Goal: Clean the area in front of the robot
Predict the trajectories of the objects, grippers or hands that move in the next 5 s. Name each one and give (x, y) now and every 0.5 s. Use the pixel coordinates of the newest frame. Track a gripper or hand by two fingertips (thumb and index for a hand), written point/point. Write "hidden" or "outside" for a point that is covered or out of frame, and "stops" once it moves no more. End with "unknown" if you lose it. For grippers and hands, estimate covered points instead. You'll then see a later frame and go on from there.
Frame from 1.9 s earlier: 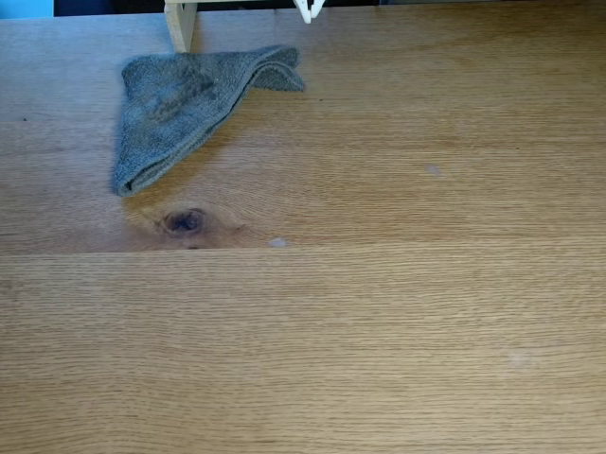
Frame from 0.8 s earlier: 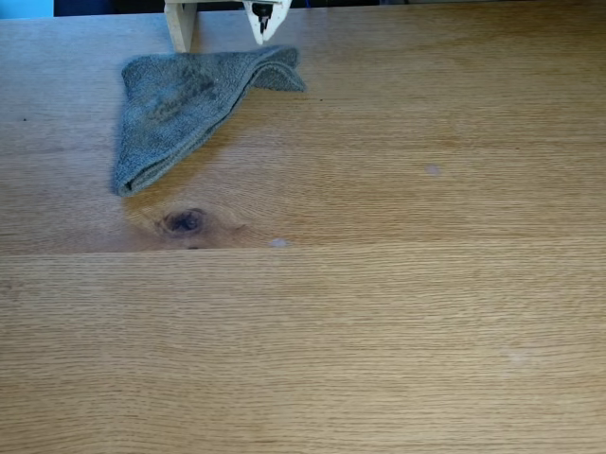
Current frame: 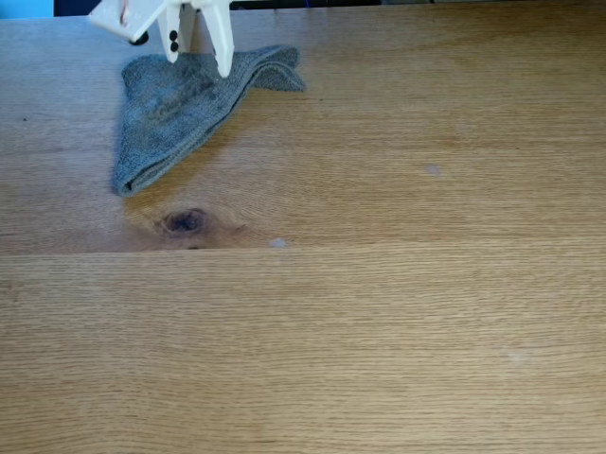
grey folded cloth: (185, 107) (183, 107) (180, 108) (171, 111) (237, 64) (321, 48) (434, 77) (442, 113) (431, 152) (401, 196) (380, 223)
white robot gripper: (172, 61)/(223, 77) (170, 88)/(223, 105) (167, 104)/(210, 118) (163, 102)/(175, 110) outside outside (442, 36)/(421, 66) (442, 80)/(425, 108) (430, 130)/(416, 153) (400, 182)/(388, 201) (379, 215)/(368, 230)
human hand: outside outside (544, 34)/(542, 54) (572, 15)/(561, 31) outside outside outside outside outside outside outside

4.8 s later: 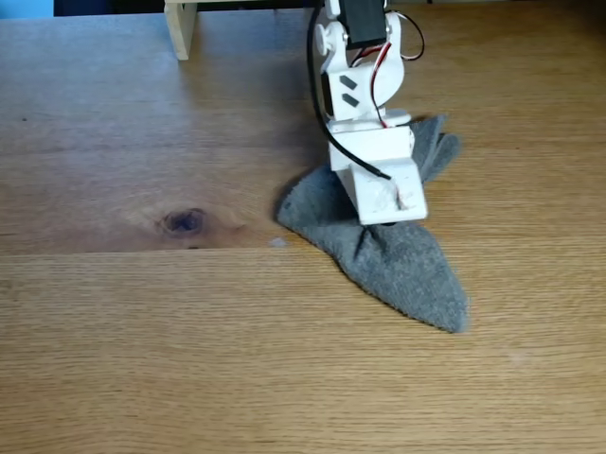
grey folded cloth: (383, 221) (377, 226) (372, 230) (374, 216) (329, 176) (193, 134) (150, 174) (220, 222) (321, 236) (324, 231) (242, 232)
white robot gripper: (382, 214)/(370, 229) (375, 217)/(364, 232) (369, 220)/(357, 235) (373, 202)/(360, 215) (324, 149)/(323, 158) (173, 100)/(189, 111) (132, 150)/(148, 166) (208, 208)/(227, 217) (311, 233)/(331, 235) (314, 224)/(335, 229) (225, 220)/(248, 229)

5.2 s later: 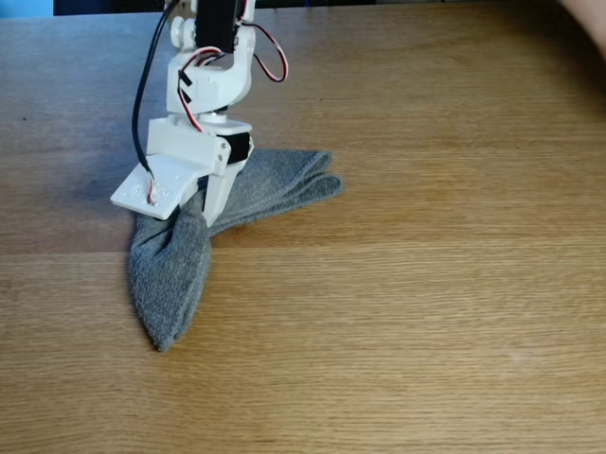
grey folded cloth: (206, 226) (348, 219) (295, 230) (204, 194) (111, 113) (124, 106) (128, 133) stops
white robot gripper: (188, 213)/(208, 225) (340, 210)/(350, 219) (284, 222)/(303, 227) (189, 184)/(209, 191) (91, 91)/(106, 101) (98, 88)/(113, 103) (82, 98)/(129, 118) (236, 72)/(251, 74) (307, 39)/(315, 33) (283, 34)/(290, 29) (285, 29)/(292, 23)

